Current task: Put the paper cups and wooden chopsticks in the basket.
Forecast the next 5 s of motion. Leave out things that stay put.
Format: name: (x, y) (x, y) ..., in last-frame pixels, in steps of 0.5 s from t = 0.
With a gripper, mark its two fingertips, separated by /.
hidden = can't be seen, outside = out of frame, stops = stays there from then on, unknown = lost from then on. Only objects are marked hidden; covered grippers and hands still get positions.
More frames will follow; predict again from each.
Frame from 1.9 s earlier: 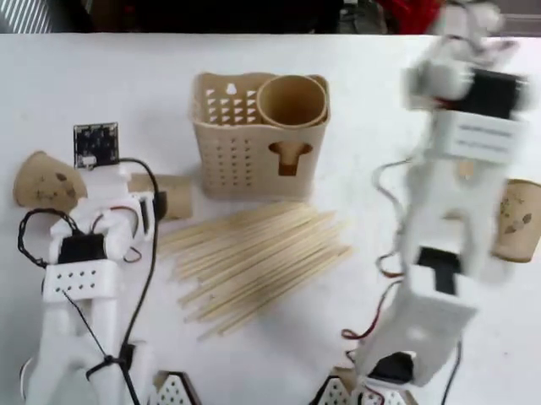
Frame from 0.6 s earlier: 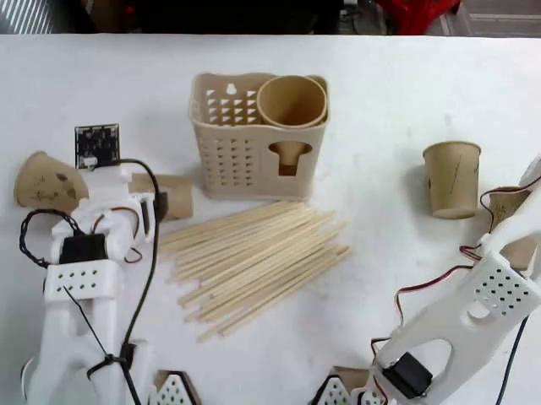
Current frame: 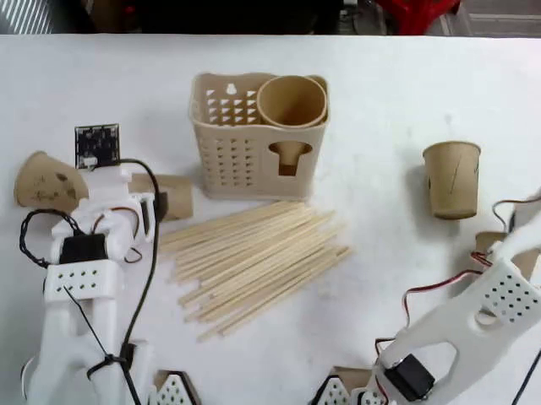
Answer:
brown paper cup: (505, 267) (503, 279) (498, 277) (500, 274) (506, 270) (509, 254) (513, 239) (471, 100) (423, 67) (374, 62) (324, 56)
right gripper: (519, 235)/(539, 252) (524, 261)/(539, 279) (518, 258)/(539, 276) (515, 252)/(538, 267) (513, 245)/(533, 255) (522, 238)/(537, 246) (531, 232)/(539, 237) (495, 103)/(509, 106) (447, 75)/(462, 77) (396, 72)/(411, 73) (345, 69)/(360, 69)

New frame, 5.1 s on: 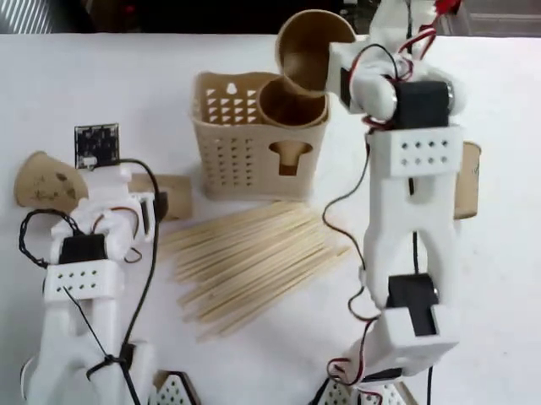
brown paper cup: (314, 55) (300, 77) (292, 103) stops
brown paper cup: (452, 180) (452, 180) (452, 180) (452, 180) (452, 182) (453, 192) (454, 203) (463, 218) (473, 226) (480, 224) (475, 215)
right gripper: (335, 68)/(350, 68) (319, 82)/(334, 82) (345, 94)/(363, 95) (451, 108)/(472, 114) (444, 130)/(469, 136) (448, 151)/(471, 156) (452, 173)/(474, 175) (473, 194)/(488, 198) (491, 207)/(502, 213) (499, 209)/(510, 216) (493, 206)/(505, 212)

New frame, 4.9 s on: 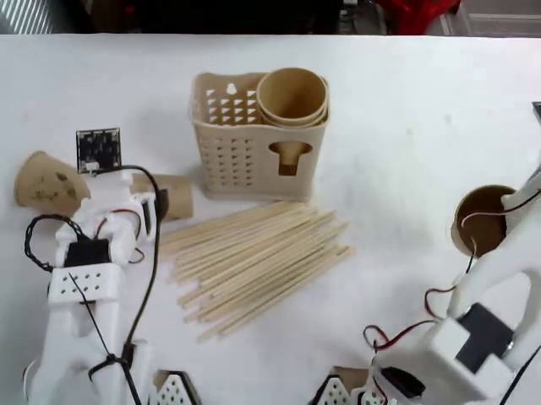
brown paper cup: (485, 222) (423, 181) (335, 120) (293, 104) stops
left gripper: (122, 211)/(163, 202) (135, 212)/(177, 205) (141, 217)/(181, 212) (143, 218)/(183, 213) (143, 218)/(183, 213) (143, 219)/(183, 214) (141, 219)/(181, 214) (133, 216)/(171, 212) (91, 208)/(129, 200) (26, 197)/(59, 182) (7, 190)/(38, 169)
right gripper: (506, 211)/(516, 219) (438, 179)/(453, 179) (351, 122)/(366, 118) (307, 103)/(324, 99) (306, 106)/(323, 101) (305, 108)/(322, 103) (306, 108)/(323, 103) (314, 101)/(332, 98) (337, 135)/(358, 131) (361, 235)/(382, 228) (365, 292)/(385, 285)

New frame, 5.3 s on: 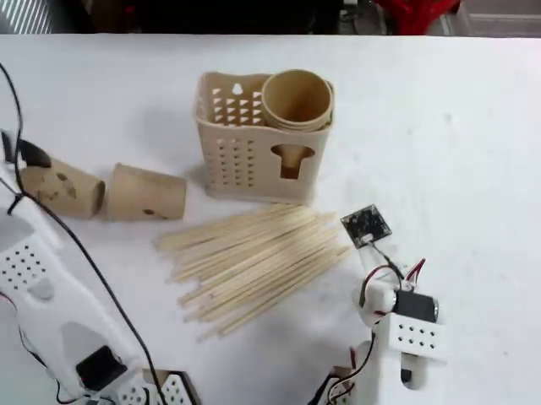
brown paper cup with leaf print: (57, 186) (56, 203) (41, 222) (41, 223) (41, 223) (38, 216) (21, 178) (53, 128) (201, 75) (278, 62) (295, 83)
left gripper: (14, 187)/(47, 163) (44, 197)/(80, 179) (25, 207)/(46, 186) (31, 210)/(54, 192) (36, 214)/(63, 198) (37, 210)/(65, 196) (19, 175)/(40, 163) (47, 133)/(64, 127) (192, 88)/(208, 90) (274, 67)/(289, 71) (290, 78)/(306, 83)

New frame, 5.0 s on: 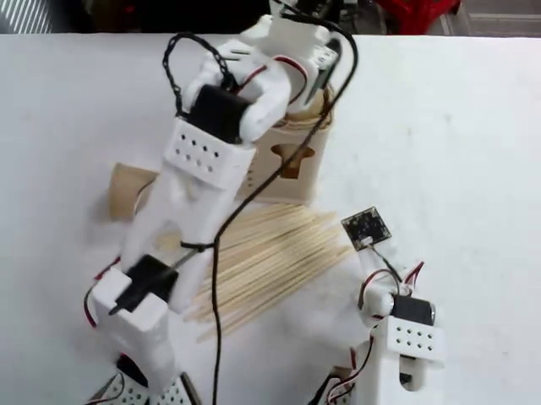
brown paper cup with leaf print: (295, 83) (296, 88) (296, 93) (297, 99) stops
brown paper cup: (146, 193) (146, 193) (146, 193) (146, 193) (152, 190) (158, 188) (163, 185) (150, 152) (127, 59) (263, 74) (268, 71)
left gripper: (290, 78)/(306, 83) (222, 91)/(241, 91) (155, 103)/(176, 100) (87, 116)/(112, 108) (104, 140)/(126, 139) (121, 165)/(140, 170) (138, 189)/(155, 202) (139, 163)/(155, 175) (106, 87)/(121, 97) (232, 90)/(243, 103) (238, 87)/(248, 100)

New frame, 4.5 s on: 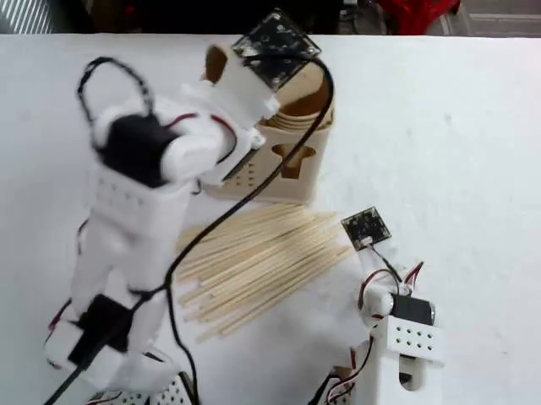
brown paper cup: (263, 74) (268, 71) (275, 71) (285, 75) (292, 77) (294, 83) (297, 89) (298, 92) stops
left gripper: (232, 90)/(243, 103) (238, 87)/(248, 100) (242, 86)/(253, 100) (245, 86)/(258, 103) (243, 84)/(259, 99) (237, 85)/(254, 98) (231, 86)/(249, 98) (202, 95)/(223, 104) (159, 109)/(182, 113) (116, 124)/(141, 123) (112, 167)/(140, 164)
right gripper: (359, 308)/(378, 300) (359, 308)/(378, 300) (359, 308)/(378, 300) (359, 308)/(378, 300) (359, 308)/(378, 300) (359, 308)/(378, 300) (359, 308)/(378, 300) (359, 308)/(378, 300) (359, 308)/(378, 300) (359, 308)/(378, 300) (343, 280)/(363, 269)

